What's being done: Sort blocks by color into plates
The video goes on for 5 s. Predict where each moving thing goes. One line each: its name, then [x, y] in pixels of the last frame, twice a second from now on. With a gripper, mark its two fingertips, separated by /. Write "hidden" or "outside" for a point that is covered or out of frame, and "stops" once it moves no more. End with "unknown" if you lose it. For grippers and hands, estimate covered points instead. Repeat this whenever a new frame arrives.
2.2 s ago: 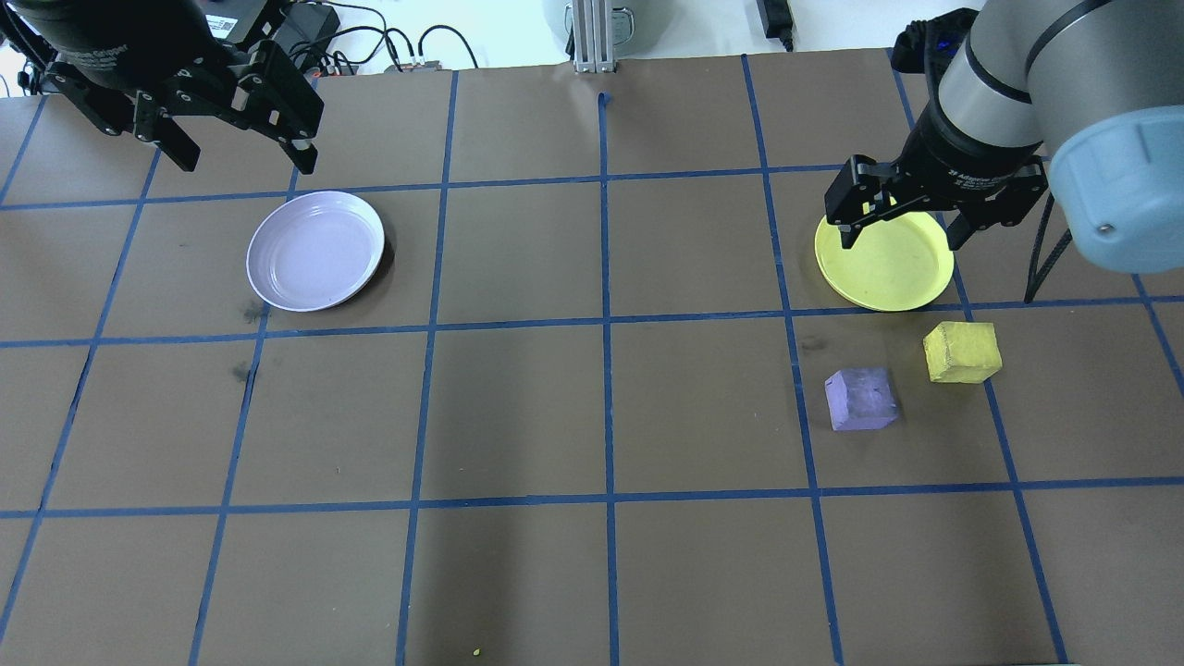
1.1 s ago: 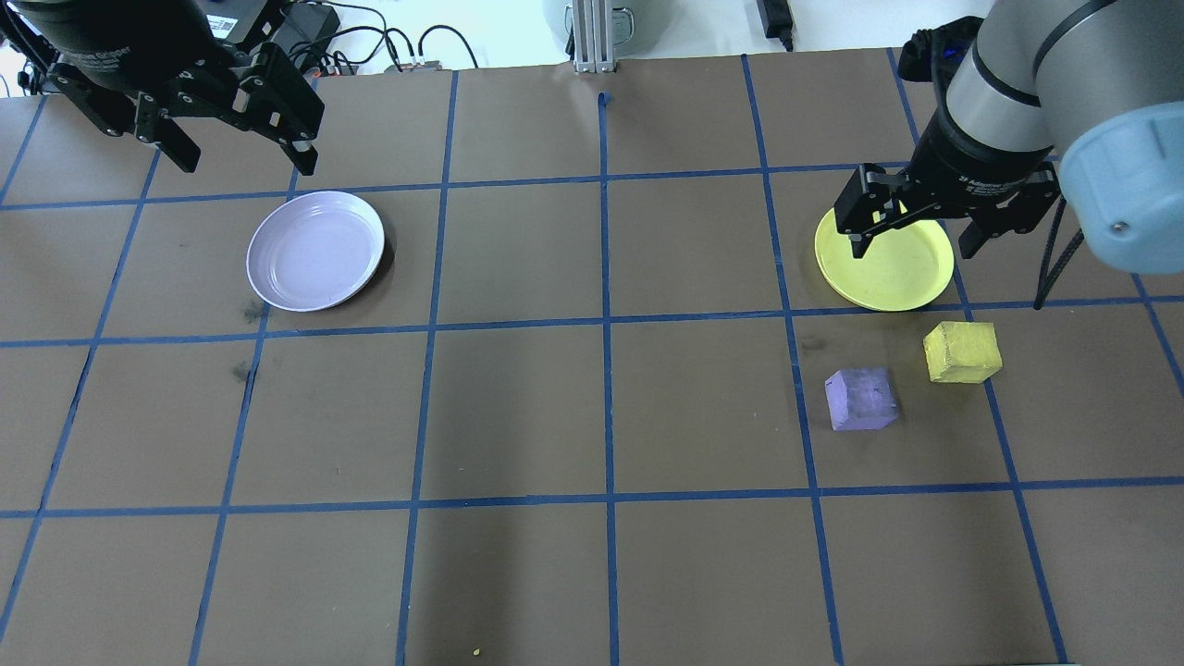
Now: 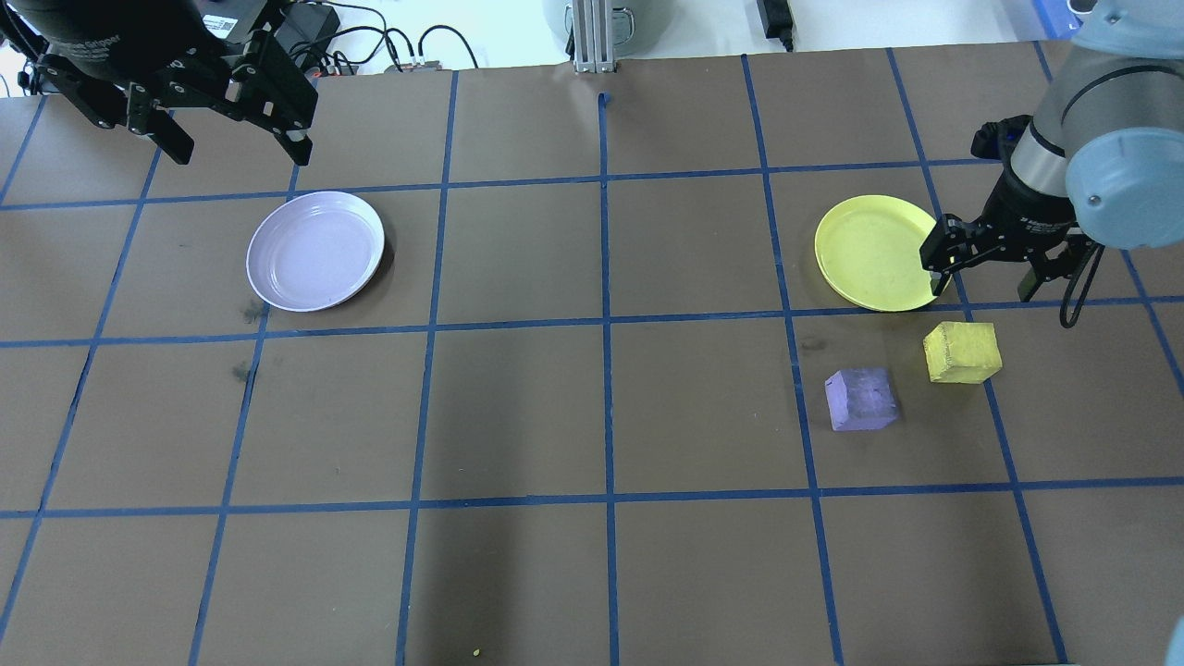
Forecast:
yellow foam block: [962, 352] [962, 352] [962, 352] [961, 352] [968, 339] [970, 289] [953, 236] [918, 226] [894, 239] stops
right gripper: [936, 294]/[1025, 300] [933, 323]/[1015, 326] [928, 340]/[1007, 342] [927, 353]/[999, 348] [938, 347]/[1002, 331] [942, 295]/[1007, 278] [926, 243]/[991, 225] [893, 236]/[952, 215] [872, 241]/[938, 228] [870, 257]/[944, 251] [850, 318]/[925, 315]

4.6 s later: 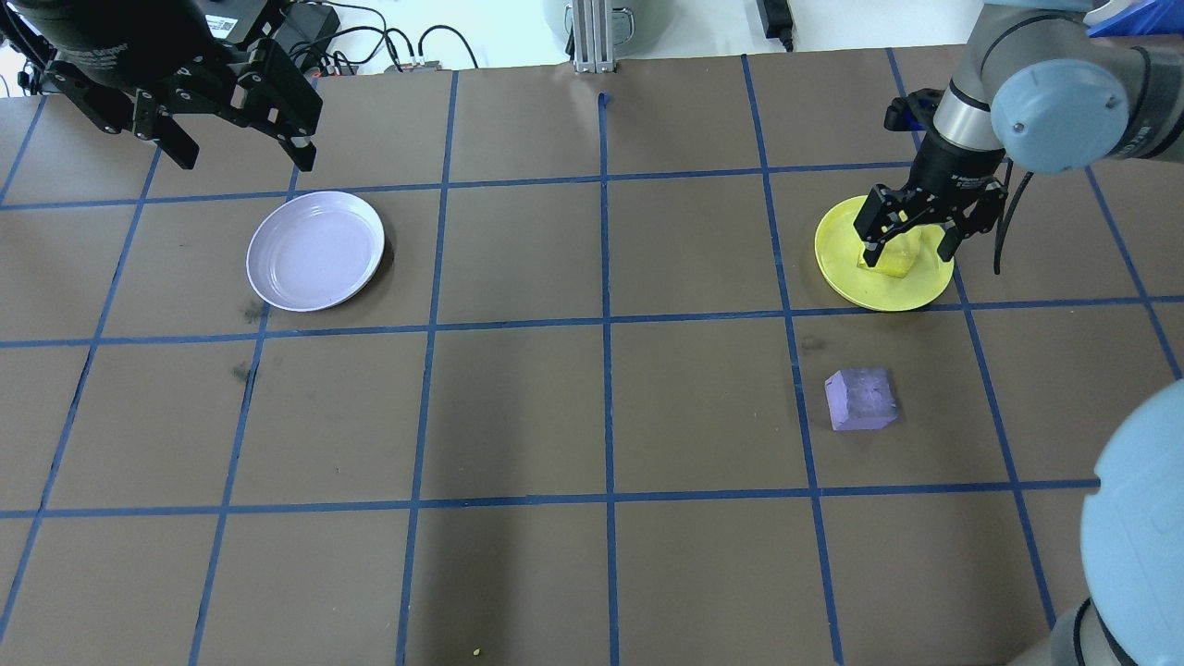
purple foam block: [860, 398] [860, 398] [860, 398] [860, 398] [860, 398] [857, 401] [872, 335] [836, 273] [701, 291] [609, 326] [529, 363]
right gripper: [870, 263]/[945, 259] [843, 339]/[918, 336] [829, 382]/[903, 380] [826, 398]/[900, 396] [828, 411]/[896, 402] [834, 414]/[891, 401] [848, 351]/[910, 335] [813, 288]/[880, 271] [675, 302]/[736, 293] [583, 335]/[638, 333] [503, 372]/[555, 370]

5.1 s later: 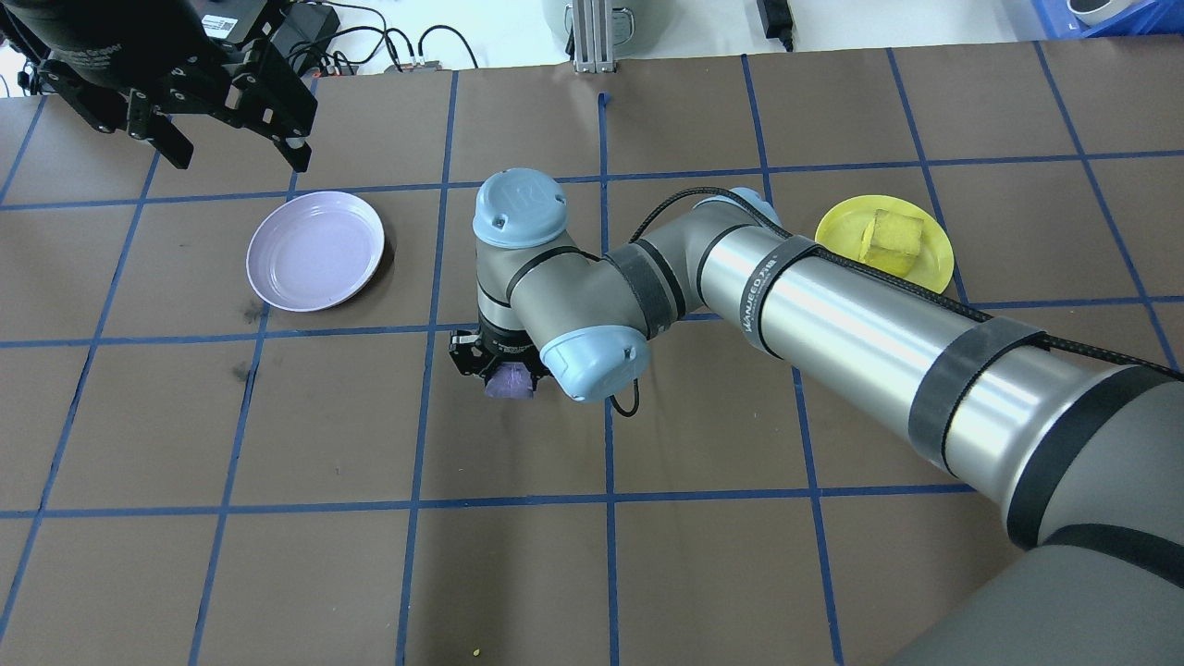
left gripper: [183, 166]/[302, 170] [183, 166]/[302, 170] [191, 163]/[308, 166] [233, 164]/[341, 165] [330, 229]/[425, 228] [389, 298]/[472, 296] [425, 317]/[504, 316] [464, 347]/[538, 350] [465, 362]/[539, 364] [470, 377]/[541, 378] [476, 380]/[536, 383]
right gripper: [485, 381]/[536, 379] [477, 380]/[544, 382] [545, 316]/[628, 323] [714, 244]/[805, 241] [829, 236]/[930, 219] [864, 230]/[973, 210] [853, 223]/[958, 203] [840, 219]/[946, 202] [842, 223]/[950, 206] stops

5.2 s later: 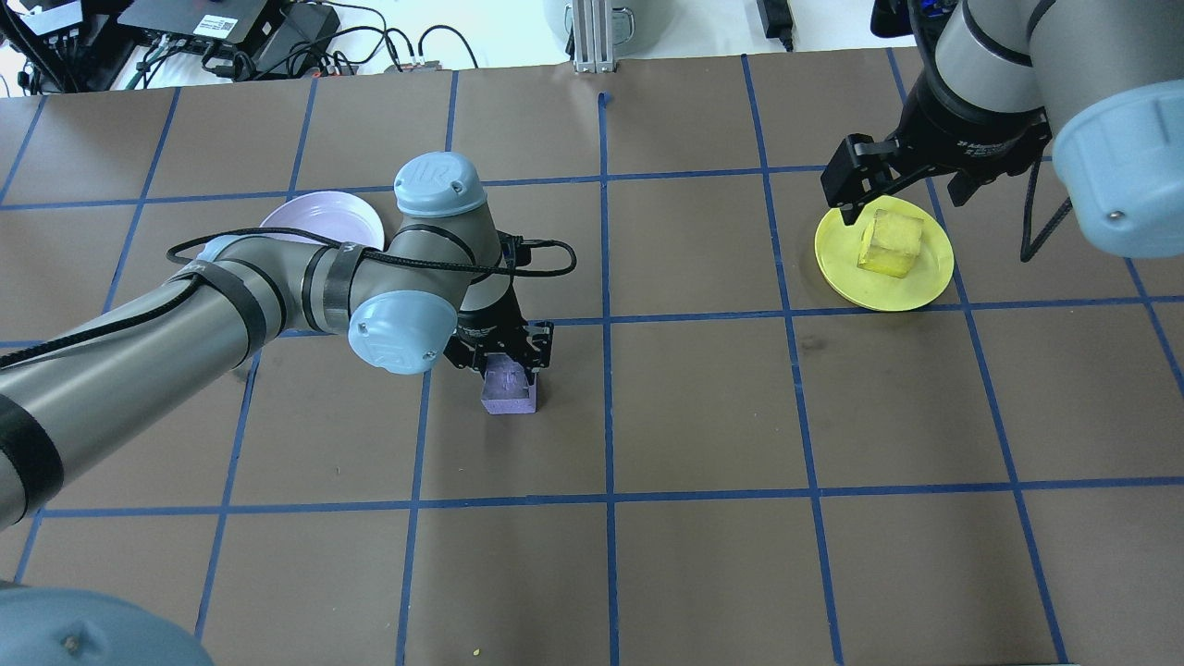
purple foam block: [509, 383] [502, 375] [382, 269] [319, 228] [307, 230] [305, 238] stops
left gripper: [481, 376]/[531, 381] [474, 367]/[524, 373] [350, 254]/[404, 264] [288, 212]/[342, 224] [276, 216]/[328, 228] [264, 228]/[322, 233] [248, 233]/[314, 233] [227, 210]/[300, 206] [223, 183]/[308, 179] [205, 164]/[308, 160] [171, 149]/[284, 146]
right gripper: [849, 224]/[956, 205] [849, 224]/[956, 202] [847, 222]/[955, 200] [847, 219]/[955, 198] [847, 220]/[955, 200] [849, 222]/[956, 201] [849, 224]/[956, 202] [834, 223]/[939, 207] [816, 221]/[919, 213] stops

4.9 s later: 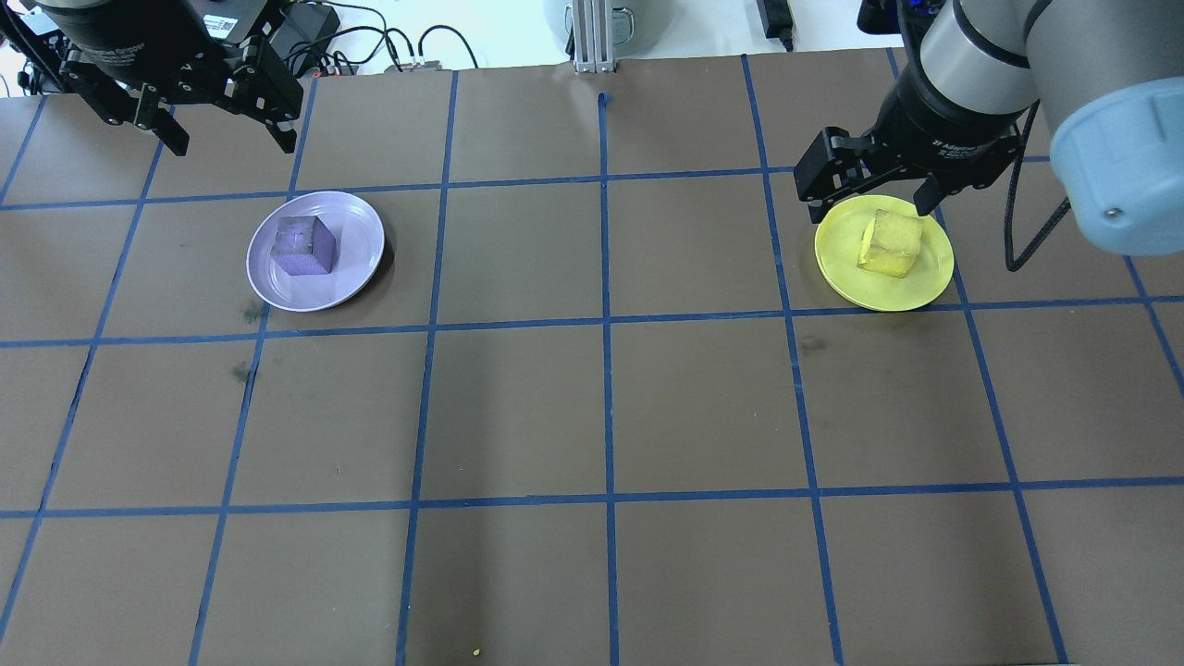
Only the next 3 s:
left gripper: [179, 154]/[290, 150] [161, 146]/[274, 145] [180, 170]/[288, 168] [188, 178]/[296, 176] stops

